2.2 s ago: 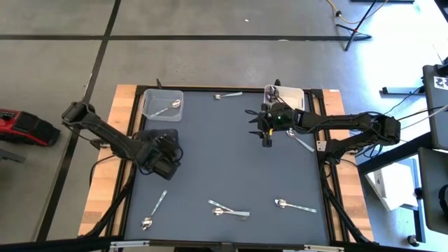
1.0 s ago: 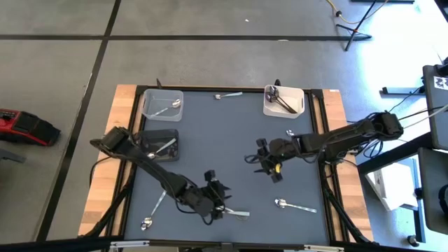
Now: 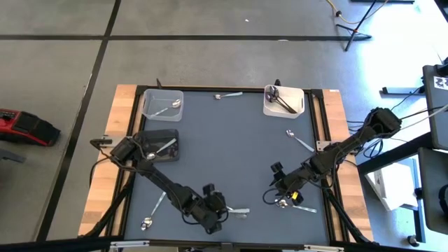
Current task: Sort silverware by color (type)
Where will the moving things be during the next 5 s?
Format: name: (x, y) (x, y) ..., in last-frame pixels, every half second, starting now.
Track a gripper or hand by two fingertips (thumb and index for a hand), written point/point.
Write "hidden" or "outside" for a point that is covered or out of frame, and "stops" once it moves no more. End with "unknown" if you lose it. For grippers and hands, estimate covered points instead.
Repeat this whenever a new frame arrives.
spoon with patterned handle: (227, 209) (226, 204) (226, 200) (224, 195) (220, 186) (212, 168) (193, 137) (176, 118) (171, 114) hidden hidden
spoon with plain pale handle: (231, 211) (230, 207) (228, 204) (226, 203) (224, 203) stops
robot's left gripper: (224, 204)/(225, 210) (222, 197)/(224, 203) (223, 198)/(223, 198) (223, 194)/(223, 195) (220, 186)/(220, 188) (212, 171)/(212, 172) (194, 134)/(195, 135) (168, 116)/(169, 116) (161, 108)/(161, 109) (166, 109)/(167, 110) (169, 103)/(169, 104)
robot's right gripper: (275, 195)/(270, 187) (275, 195)/(270, 187) (274, 195)/(269, 187) (274, 195)/(269, 187) (273, 195)/(268, 187) (264, 191)/(260, 182) (257, 174)/(254, 165) (254, 158)/(253, 150) (252, 148)/(252, 139) stops

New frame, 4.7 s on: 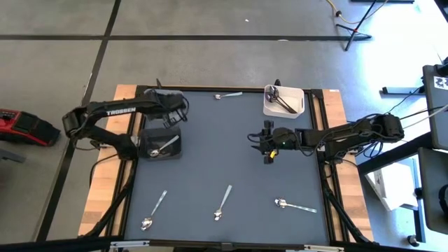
robot's left gripper: (162, 108)/(163, 109) (168, 101)/(168, 102) (167, 99)/(168, 101) (168, 99)/(171, 103) (188, 114)/(191, 118) (208, 143)/(210, 147) (220, 170)/(221, 175) (224, 182)/(225, 188) (225, 196)/(227, 202) (223, 199)/(224, 204) (223, 202)/(223, 203)
robot's right gripper: (251, 146)/(252, 137) (253, 147)/(253, 138) (252, 147)/(253, 138) (252, 146)/(252, 137) (250, 149)/(250, 140) (250, 161)/(248, 151) (255, 183)/(251, 174) (259, 205)/(256, 195) (259, 219)/(256, 208) (256, 217)/(255, 206) (256, 215)/(255, 204)

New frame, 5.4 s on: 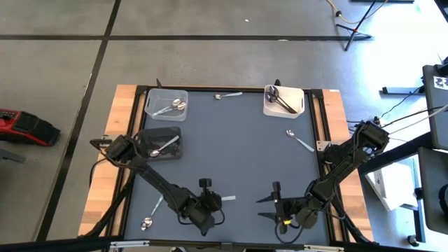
spoon with plain pale handle: (217, 200) (200, 185) (178, 161) (168, 148) (166, 145) (164, 143) (162, 142) stops
robot's left gripper: (220, 199)/(220, 200) (204, 183)/(204, 185) (183, 160)/(183, 162) (172, 147)/(173, 149) (169, 144)/(170, 146) (167, 142)/(169, 145) (167, 141)/(169, 145) (175, 142)/(177, 147) (184, 161)/(185, 166) (190, 156)/(192, 161) (195, 151)/(198, 155)
robot's right gripper: (258, 213)/(256, 203) (249, 199)/(249, 188) (239, 178)/(241, 168) (235, 162)/(238, 153) (234, 160)/(237, 151) (234, 161)/(237, 153) (233, 143)/(238, 135) (230, 114)/(234, 106) (232, 103)/(236, 96) (230, 96)/(233, 90) (227, 99)/(229, 93)

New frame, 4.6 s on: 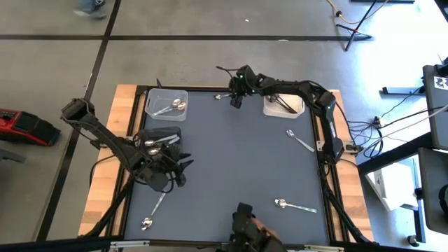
spoon with plain pale handle: (228, 95) (228, 95) (228, 95) (228, 96) (229, 98) (231, 105) (232, 119) (232, 130) stops
operator's hand: (249, 231)/(253, 219) (254, 226)/(259, 214) (258, 228)/(264, 216) (257, 228)/(264, 217) (257, 232)/(265, 221) (261, 242)/(268, 233) (266, 251)/(272, 246) outside outside outside outside
robot's left gripper: (191, 155)/(194, 160) (196, 151)/(199, 156) (196, 151)/(199, 155) (196, 151)/(199, 155) (197, 149)/(200, 153) (196, 142)/(199, 146) (197, 139)/(200, 143) (198, 135)/(201, 140) (199, 137)/(202, 142) (203, 144)/(205, 148) (208, 141)/(210, 145)
robot's right gripper: (229, 96)/(232, 89) (228, 98)/(229, 92) (231, 98)/(232, 91) (231, 98)/(232, 94) (232, 98)/(232, 97) (233, 102)/(233, 102) (234, 122)/(234, 122) (230, 138)/(230, 135) (236, 129)/(235, 123) (236, 130)/(236, 125) (236, 134)/(236, 129)

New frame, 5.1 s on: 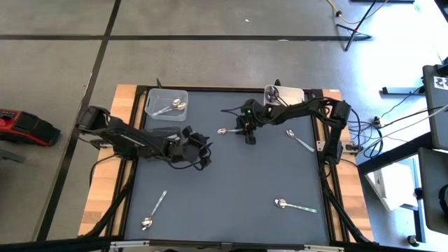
spoon with plain pale handle: (232, 130) (239, 137) (239, 146) (237, 152) (236, 157) (234, 158) (233, 159) hidden hidden hidden hidden
robot's left gripper: (210, 139)/(212, 143) (214, 138)/(216, 143) (223, 155)/(224, 160) (224, 152)/(225, 161) (223, 153)/(223, 161) (226, 156)/(226, 165) (227, 159)/(227, 162) (225, 159)/(225, 159) (206, 148)/(206, 148) (175, 138)/(175, 138) (157, 146)/(157, 146)
robot's right gripper: (237, 134)/(236, 130) (244, 137)/(244, 136) (244, 146)/(244, 145) (242, 151)/(242, 151) (240, 156)/(240, 156) (236, 159)/(236, 159) (235, 159)/(235, 158) (240, 156)/(238, 152) (253, 147)/(251, 140) (253, 149)/(251, 142) (248, 151)/(245, 144)

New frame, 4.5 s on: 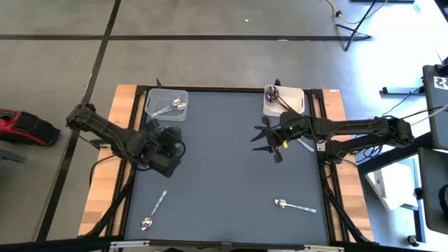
spoon with patterned handle: (154, 211) (154, 211) (154, 211) (154, 211) (154, 211) (155, 210) (156, 209) (163, 203) (179, 163) (178, 116) (174, 112)
robot's left gripper: (175, 138)/(175, 138) (157, 146)/(157, 146) (160, 145)/(163, 149) (171, 181)/(174, 185) (157, 201)/(161, 204) (157, 203)/(161, 206) (158, 202)/(162, 205) (170, 199)/(171, 200) (193, 157)/(194, 159) (185, 107)/(186, 109) (177, 95)/(177, 97)

